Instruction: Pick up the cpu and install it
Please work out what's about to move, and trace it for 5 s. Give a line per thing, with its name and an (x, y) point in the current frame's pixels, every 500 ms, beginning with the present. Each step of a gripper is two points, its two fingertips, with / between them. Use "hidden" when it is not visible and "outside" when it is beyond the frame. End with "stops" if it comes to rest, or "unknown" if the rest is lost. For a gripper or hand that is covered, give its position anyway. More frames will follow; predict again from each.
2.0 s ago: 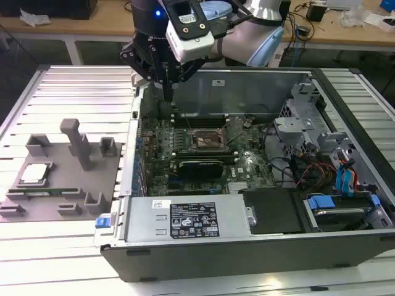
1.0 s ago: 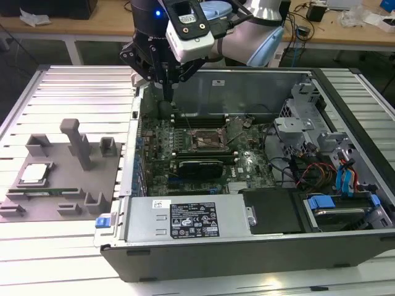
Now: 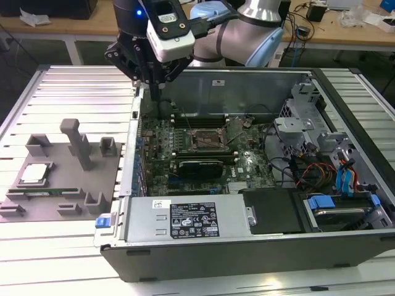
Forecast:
gripper: (157, 100)/(157, 100) (152, 100)/(151, 100) (145, 100)/(145, 100) (139, 100)/(139, 100) (133, 100)/(133, 100) (126, 100)/(125, 100) (122, 100)/(122, 100) (117, 100)/(116, 100) (112, 100)/(112, 100) (109, 100)/(109, 100) (105, 100)/(105, 100)

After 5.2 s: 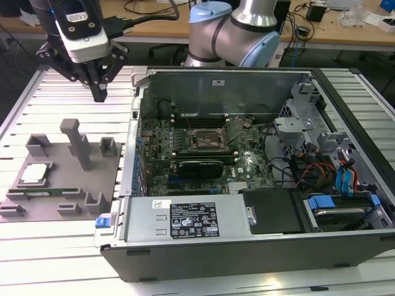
gripper: (102, 100)/(102, 100) (94, 100)/(94, 100) (87, 101)/(86, 101) (81, 101)/(81, 101) (78, 101)/(78, 101) (73, 101)/(72, 101) (64, 101)/(64, 101) (55, 101)/(55, 101) (48, 102)/(47, 102) (43, 105)/(43, 105) (40, 109)/(40, 109)

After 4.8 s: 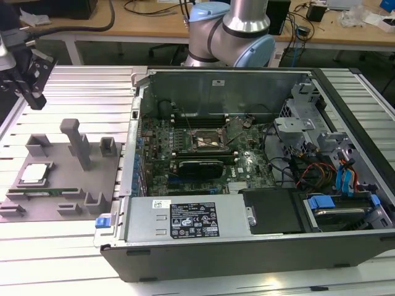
gripper: (41, 107)/(41, 107) (39, 112)/(38, 112) (38, 116)/(38, 116) (36, 120)/(35, 120) (33, 123)/(33, 123) (32, 127)/(32, 127) (29, 130)/(28, 130) (27, 134)/(26, 134) (24, 135)/(23, 135) stops

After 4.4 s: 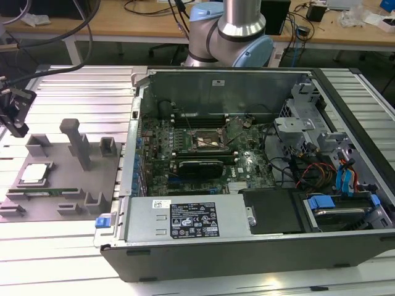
gripper: (24, 135)/(23, 135) (24, 135)/(23, 135) (23, 136)/(23, 136) (22, 140)/(22, 140) (21, 144)/(21, 144) (22, 149)/(22, 149) (24, 154)/(23, 154) (26, 159)/(26, 159) (26, 161)/(26, 161) (26, 164)/(26, 164) (27, 167)/(26, 167)

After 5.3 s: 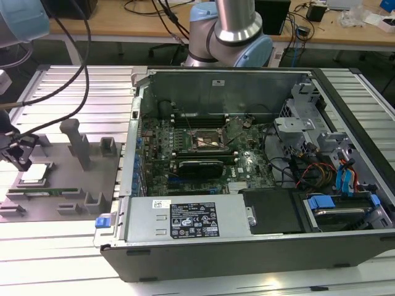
gripper: (27, 169)/(27, 169) (29, 171)/(28, 171) (30, 171)/(29, 171) (31, 171)/(31, 171) (32, 172)/(32, 172) (33, 173)/(32, 173) (33, 173)/(32, 173) (37, 173)/(29, 173) (43, 172)/(21, 173) (46, 172)/(19, 173) (47, 173)/(20, 173)

